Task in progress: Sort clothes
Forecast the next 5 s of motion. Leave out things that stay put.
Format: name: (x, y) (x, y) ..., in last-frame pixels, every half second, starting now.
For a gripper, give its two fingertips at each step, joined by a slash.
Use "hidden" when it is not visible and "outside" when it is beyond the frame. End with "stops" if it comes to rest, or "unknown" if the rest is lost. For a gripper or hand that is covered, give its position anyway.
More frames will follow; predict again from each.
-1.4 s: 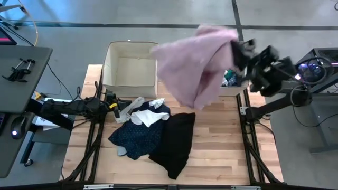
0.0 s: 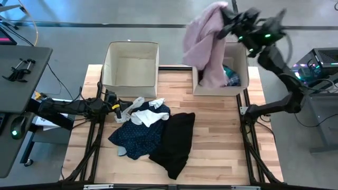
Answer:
pink garment: (207, 45) (210, 41) (214, 38) (220, 45) (226, 62) (222, 69) stops
robot's left gripper: (133, 103)/(133, 103) (133, 103)/(133, 103) (133, 103)/(133, 103) (133, 103)/(133, 103) (133, 103)/(133, 103) (133, 103)/(133, 103) (133, 103)/(133, 103) (133, 103)/(133, 103) (132, 102)/(132, 102) (138, 98)/(138, 98) (177, 108)/(177, 110)
robot's right gripper: (221, 8)/(221, 8) (246, 27)/(246, 27) (226, 24)/(226, 24) outside (219, 54)/(219, 54) (207, 82)/(208, 82) (207, 70)/(211, 69) (214, 70)/(217, 69) (215, 74)/(218, 74) (213, 55)/(218, 53) (207, 77)/(211, 73)

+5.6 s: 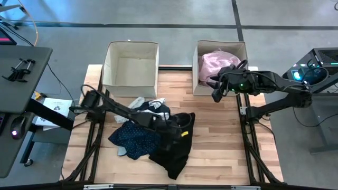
black garment: (175, 143) (169, 112) (163, 80) (157, 49) (149, 57) (142, 66) (136, 73) stops
black striped sock: hidden hidden hidden (200, 116) (200, 116) (200, 116) (200, 116) (200, 116) (194, 112) (184, 106) (177, 100)
robot's left gripper: (182, 131)/(179, 142) (175, 132)/(175, 136) (179, 111)/(179, 111) (141, 38)/(141, 39) (133, 54)/(133, 55) (135, 62)/(136, 64) (133, 62)/(138, 66) (141, 74)/(143, 79) (150, 79)/(152, 86) (166, 100)/(166, 106) (178, 102)/(177, 111)
robot's right gripper: (207, 83)/(210, 79) (207, 83)/(210, 79) (206, 78)/(210, 75) (205, 74)/(209, 72) (205, 74)/(209, 72) (204, 76)/(208, 74) (200, 120)/(201, 115) (201, 125)/(203, 122) (204, 123)/(205, 123) (185, 118)/(185, 118) (177, 102)/(177, 102)

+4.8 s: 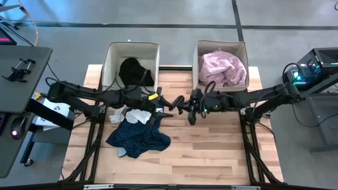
black striped sock: (177, 102) (177, 97) (176, 102) (177, 102) (178, 100) (170, 91) (137, 69) (133, 70) stops
robot's left gripper: (175, 107)/(174, 115) (176, 94)/(178, 104) (176, 100)/(177, 108) (176, 102)/(180, 108) (174, 109)/(174, 109) (169, 88)/(169, 88) (130, 62)/(131, 63) (125, 63)/(130, 65) (134, 87)/(136, 91) (139, 116)/(140, 121) (146, 117)/(147, 122)
robot's right gripper: (178, 106)/(178, 106) (176, 100)/(176, 100) (178, 102)/(178, 102) (190, 95)/(190, 95) (191, 96)/(191, 96) (192, 90)/(192, 90) (193, 85)/(193, 85) (191, 87)/(191, 87) (181, 96)/(181, 96) stops

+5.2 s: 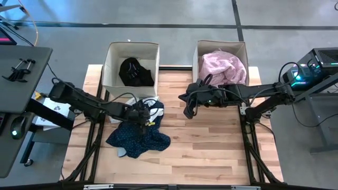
navy dotted shirt: (139, 131) (150, 134) (160, 136) (163, 134) (181, 122) (186, 114) (172, 126) (175, 133) (170, 133) (162, 133) (161, 132)
white sock: (144, 114) (157, 113) (167, 113) (170, 110) (185, 99) (184, 100) (177, 102) (185, 94) (211, 78) (217, 79) (218, 80)
white striped sock: (151, 101) (177, 106) (199, 111) (199, 110) (202, 109) hidden (210, 103) stops
robot's left gripper: (147, 120)/(147, 121) (159, 112)/(159, 112) (163, 109)/(163, 109) (161, 109)/(161, 111) (155, 109)/(157, 115) (170, 102)/(171, 109) (175, 109)/(175, 111) (155, 124)/(155, 124) (150, 119)/(150, 119) (144, 117)/(144, 118) (132, 113)/(135, 116)
robot's right gripper: (179, 97)/(179, 97) (178, 102)/(179, 100) (166, 115)/(166, 109) (165, 110)/(165, 110) (191, 85)/(191, 84) (182, 96)/(182, 96) (179, 96)/(179, 95) (189, 79)/(189, 79) (217, 61)/(217, 61) (217, 76)/(221, 74) (214, 76)/(219, 73)

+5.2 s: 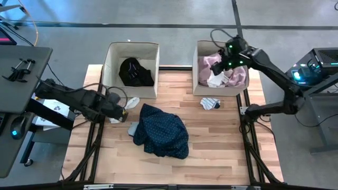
white and grey sock: (123, 110) (123, 110) (125, 111) (137, 110) (150, 109) (162, 108) (172, 98) (214, 68) (228, 69) (227, 72) (225, 74)
robot's left gripper: (118, 111)/(122, 113) (115, 110)/(121, 111) (121, 119)/(124, 120) (132, 120)/(132, 120) (157, 102)/(157, 102) (167, 98)/(167, 98) (168, 98)/(168, 99) (167, 92)/(168, 97) (167, 86)/(168, 91) (166, 91)/(167, 96) (166, 98)/(166, 103)
robot's right gripper: (210, 70)/(214, 67) (201, 67)/(202, 63) (197, 75)/(198, 70) (197, 83)/(197, 78) (183, 101)/(183, 94) (164, 109)/(164, 103) (172, 94)/(172, 93) (216, 65)/(216, 65) (227, 63)/(227, 63) (220, 63)/(220, 63) (216, 69)/(216, 69)

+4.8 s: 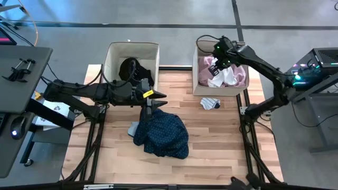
white striped sock: (210, 103) (210, 103) (210, 103) (210, 103) (210, 103) (208, 105) (206, 93) (219, 81) (227, 77) (224, 74) (223, 72)
robot's left gripper: (166, 96)/(167, 101) (164, 100)/(165, 105) (165, 97)/(166, 102) (163, 96)/(165, 101) (164, 95)/(165, 100) (164, 96)/(165, 101) (165, 95)/(166, 100) (166, 93)/(167, 99) (166, 93)/(167, 99) (163, 92)/(164, 97) (147, 97)/(148, 103)
robot's right gripper: (218, 66)/(218, 66) (214, 75)/(218, 72) (217, 73)/(222, 69) (211, 113)/(216, 109) (211, 108)/(217, 107) (209, 106)/(211, 106) (203, 106)/(203, 106) (224, 71)/(224, 71) (220, 80)/(222, 80) (222, 65)/(228, 64) (204, 80)/(207, 77)

